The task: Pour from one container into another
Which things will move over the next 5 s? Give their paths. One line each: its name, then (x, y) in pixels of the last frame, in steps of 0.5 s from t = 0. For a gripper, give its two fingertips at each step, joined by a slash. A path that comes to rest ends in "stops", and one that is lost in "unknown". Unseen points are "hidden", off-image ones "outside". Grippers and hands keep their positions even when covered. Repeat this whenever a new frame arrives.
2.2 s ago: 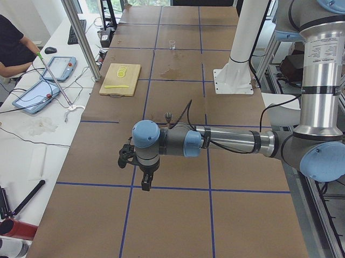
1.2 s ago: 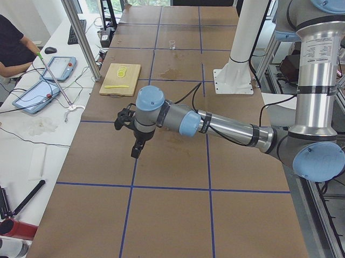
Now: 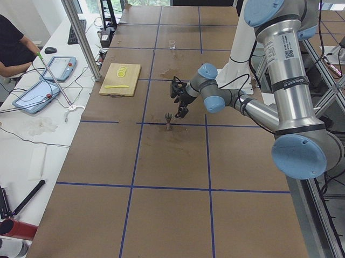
steel jigger: (168, 121) (168, 121) (168, 121) (168, 121) (168, 121) (168, 121) (168, 121) (168, 121) (168, 119) (167, 114) (167, 108)
robot's left gripper: (176, 117)/(175, 104) (184, 121)/(181, 109) (177, 124)/(175, 112) (172, 126)/(170, 114) (169, 129)/(167, 117) (167, 130)/(165, 119) (167, 129)/(165, 118) (165, 128)/(164, 122) (164, 126)/(164, 123) (164, 119)/(163, 116) (164, 112)/(164, 110)
robot's right gripper: (172, 1)/outside outside (176, 3)/outside (179, 9)/(182, 5) (182, 17)/(184, 13) (184, 20)/(186, 16) (185, 21)/(187, 16) (186, 22)/(188, 17) (187, 23)/(189, 18) (187, 24)/(188, 19) (187, 28)/(187, 22)

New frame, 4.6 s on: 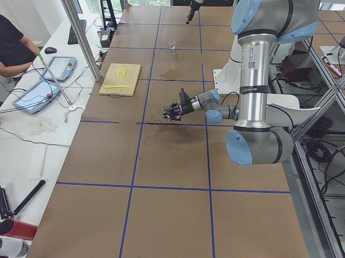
steel jigger: (167, 113) (167, 108) (167, 104) (167, 103) (167, 102) (168, 99) (168, 97) (168, 96) stops
robot's left gripper: (164, 118)/(163, 115) (164, 111)/(164, 109) (164, 108)/(164, 105) (164, 108)/(164, 105) (164, 107)/(164, 105) (164, 107)/(164, 104) (164, 101)/(165, 99) (165, 99)/(165, 96) stops
robot's right gripper: (187, 24)/(188, 19) (186, 29)/(187, 23) (182, 33)/(181, 28) (178, 40)/(178, 34) (177, 46)/(176, 40) (176, 47)/(175, 40) (172, 47)/(172, 40) (171, 47)/(171, 40) stops

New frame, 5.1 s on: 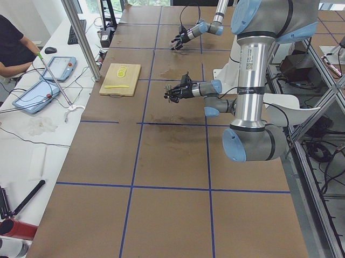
steel jigger: (168, 94) (168, 94) (168, 94) (169, 89) (171, 81) (173, 72) (178, 66) (181, 62) (178, 64) (175, 65) (175, 64)
small clear glass: (172, 45) (172, 45) (172, 45) (172, 43) (170, 41) (169, 38) (168, 39) (168, 41) stops
robot's left gripper: (164, 97)/(165, 95) (164, 97)/(165, 95) (164, 97)/(165, 95) (164, 98)/(165, 96) (164, 95)/(165, 93) (167, 78)/(168, 76) (178, 67)/(179, 65) (177, 66)/(179, 64) (174, 70)/(176, 69) (172, 67)/(174, 66) (171, 66)/(173, 64)
robot's right gripper: (171, 50)/(171, 43) (171, 50)/(171, 43) (170, 49)/(170, 43) (169, 48)/(169, 44) (167, 44)/(167, 40) (167, 42)/(166, 38) (166, 46)/(163, 42) (168, 44)/(164, 40) (168, 44)/(164, 39) (169, 47)/(165, 42) (171, 49)/(167, 44)

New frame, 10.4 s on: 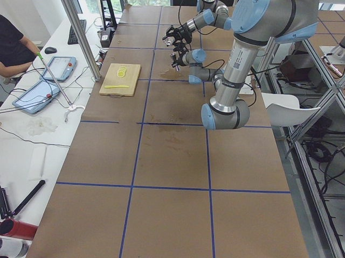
steel jigger: (175, 62) (175, 62) (175, 62) (175, 62) (175, 62) (175, 62) (175, 62) (175, 61) (171, 65) (166, 68) (162, 71)
small clear glass: (168, 41) (168, 41) (168, 40) (168, 40) (169, 39) (168, 38) (165, 36) (163, 34) (166, 35) (168, 35) (170, 36)
robot's left gripper: (172, 64)/(174, 63) (172, 64)/(174, 63) (172, 64)/(174, 63) (172, 64)/(174, 63) (172, 64)/(174, 63) (172, 64)/(174, 63) (172, 64)/(174, 63) (172, 63)/(174, 62) (171, 61)/(173, 60) (168, 61)/(170, 60) (160, 74)/(162, 72)
robot's right gripper: (166, 46)/(162, 40) (165, 45)/(162, 39) (165, 44)/(162, 39) (166, 44)/(163, 38) (166, 44)/(163, 38) (166, 43)/(163, 37) (163, 41)/(160, 34) (161, 39)/(158, 32) (162, 38)/(159, 31) (164, 37)/(162, 32) (167, 39)/(166, 35)

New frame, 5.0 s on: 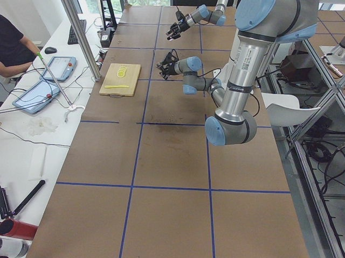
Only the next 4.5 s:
steel jigger: (162, 71) (157, 86) (157, 95) (157, 104) (158, 111) (161, 114) (165, 117) (167, 119) (168, 120) (169, 121)
robot's left gripper: (161, 74)/(162, 71) (154, 90)/(155, 88) (149, 98)/(149, 96) (149, 110)/(150, 107) (153, 116)/(153, 113) (156, 119)/(156, 116) (160, 121)/(160, 118) (162, 121)/(162, 119) (163, 123)/(163, 120) (164, 124)/(164, 121)

